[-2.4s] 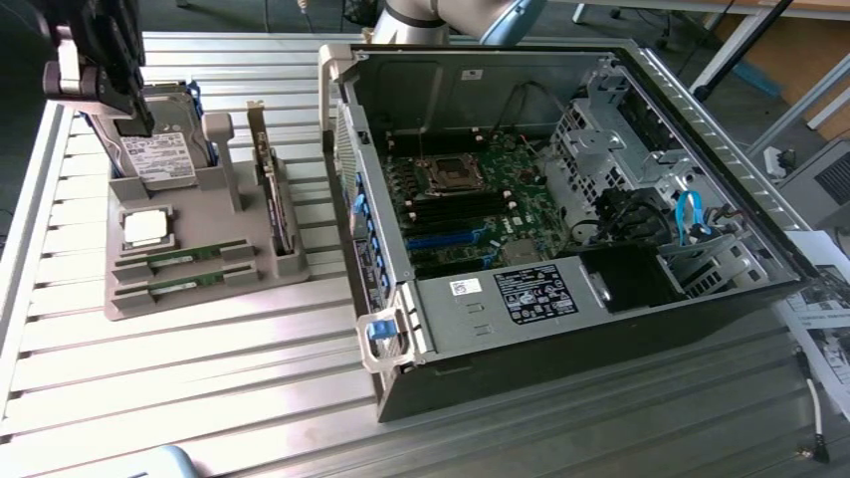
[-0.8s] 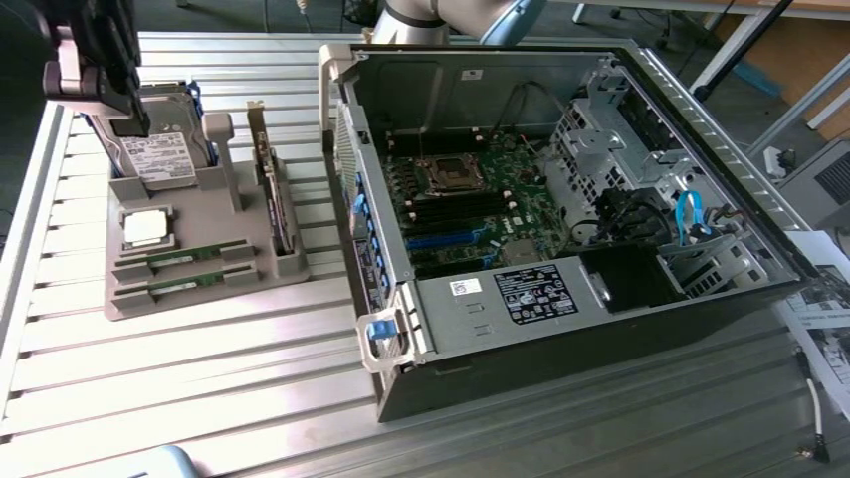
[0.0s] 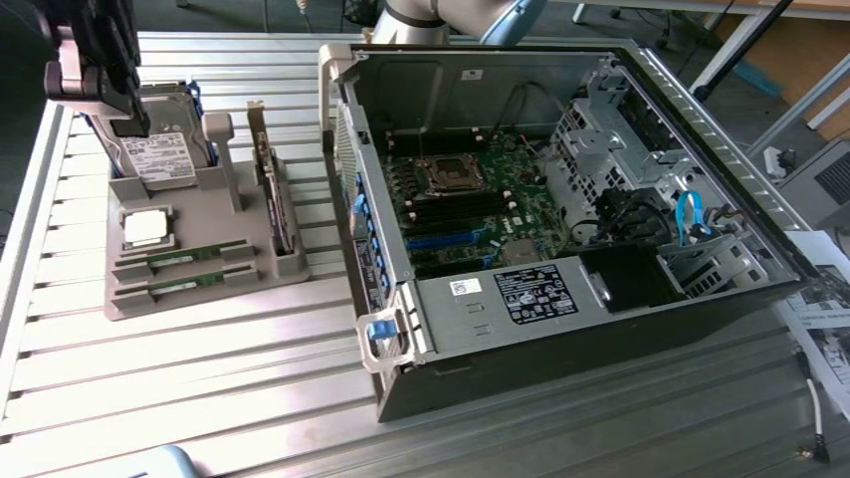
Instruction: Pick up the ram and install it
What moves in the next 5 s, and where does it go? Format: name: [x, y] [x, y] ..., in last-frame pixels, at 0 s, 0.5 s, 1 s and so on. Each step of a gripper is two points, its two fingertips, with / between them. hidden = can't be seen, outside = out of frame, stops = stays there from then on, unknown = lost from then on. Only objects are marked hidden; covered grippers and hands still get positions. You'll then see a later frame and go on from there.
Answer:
gripper: [137, 129]/[137, 129] [137, 129]/[137, 129] [137, 129]/[137, 129] [137, 129]/[137, 129] [138, 129]/[138, 129] [139, 129]/[139, 129] [139, 129]/[139, 129] [140, 131]/[140, 131] [143, 139]/[143, 139] stops

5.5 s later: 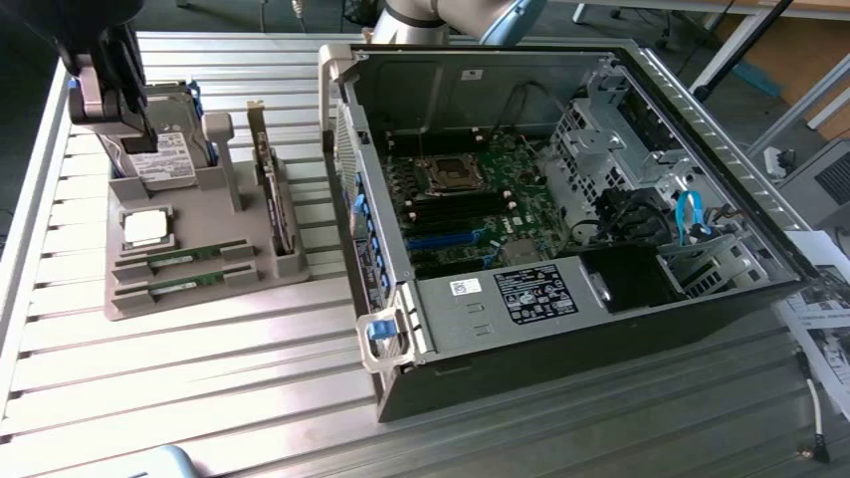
gripper: [146, 145]/[146, 145] [146, 145]/[146, 145] [148, 150]/[148, 150] [151, 158]/[151, 158] [154, 165]/[154, 165] [157, 172]/[157, 172] [160, 178]/[160, 179] [162, 184]/[162, 184] [164, 189]/[164, 190] [167, 194]/[167, 194] [168, 199]/[168, 199]

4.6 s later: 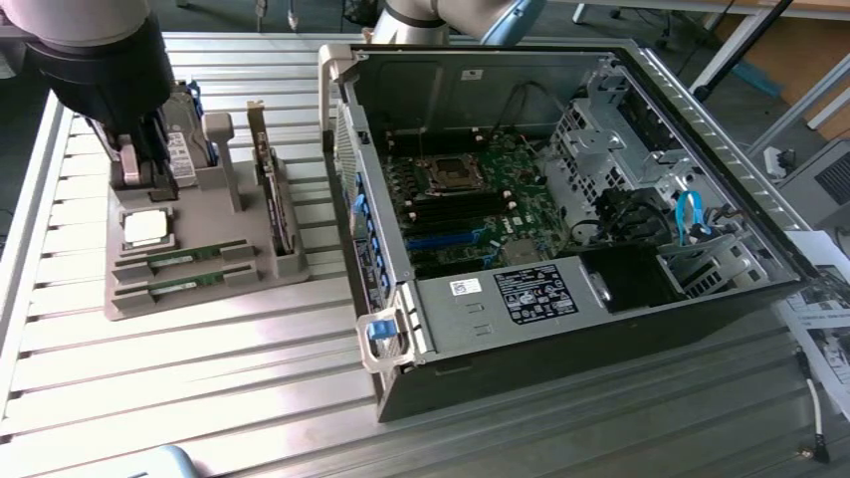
gripper: [167, 195]/[167, 195] [169, 200]/[169, 200] [169, 200]/[169, 201] [169, 202]/[169, 202] [169, 208]/[169, 208] [169, 215]/[169, 215] [168, 220]/[168, 220] [168, 220]/[168, 220] [168, 216]/[169, 224] [169, 216]/[169, 227] [171, 221]/[171, 233]

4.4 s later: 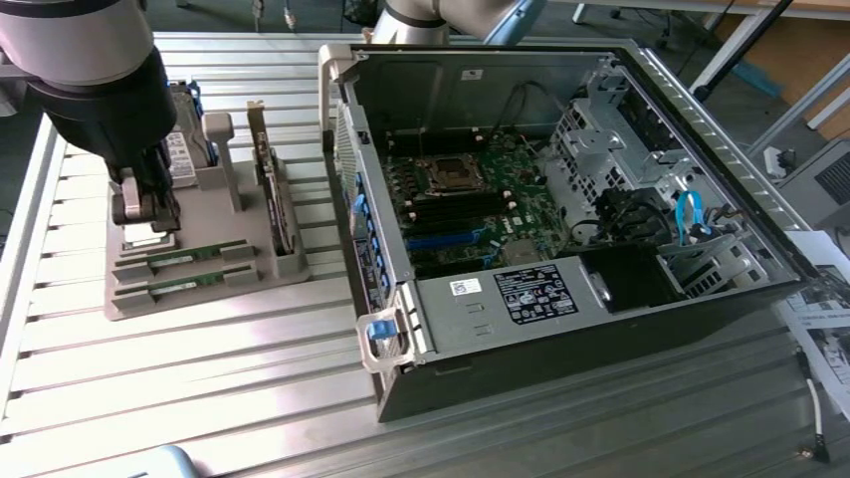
gripper: [168, 215]/[169, 227] [171, 220]/[171, 232] [173, 226]/[173, 238] [175, 231]/[175, 243] [176, 235]/[177, 246] [177, 235]/[177, 247] [177, 235]/[177, 247] [176, 236]/[177, 247] [178, 239]/[178, 250] stops

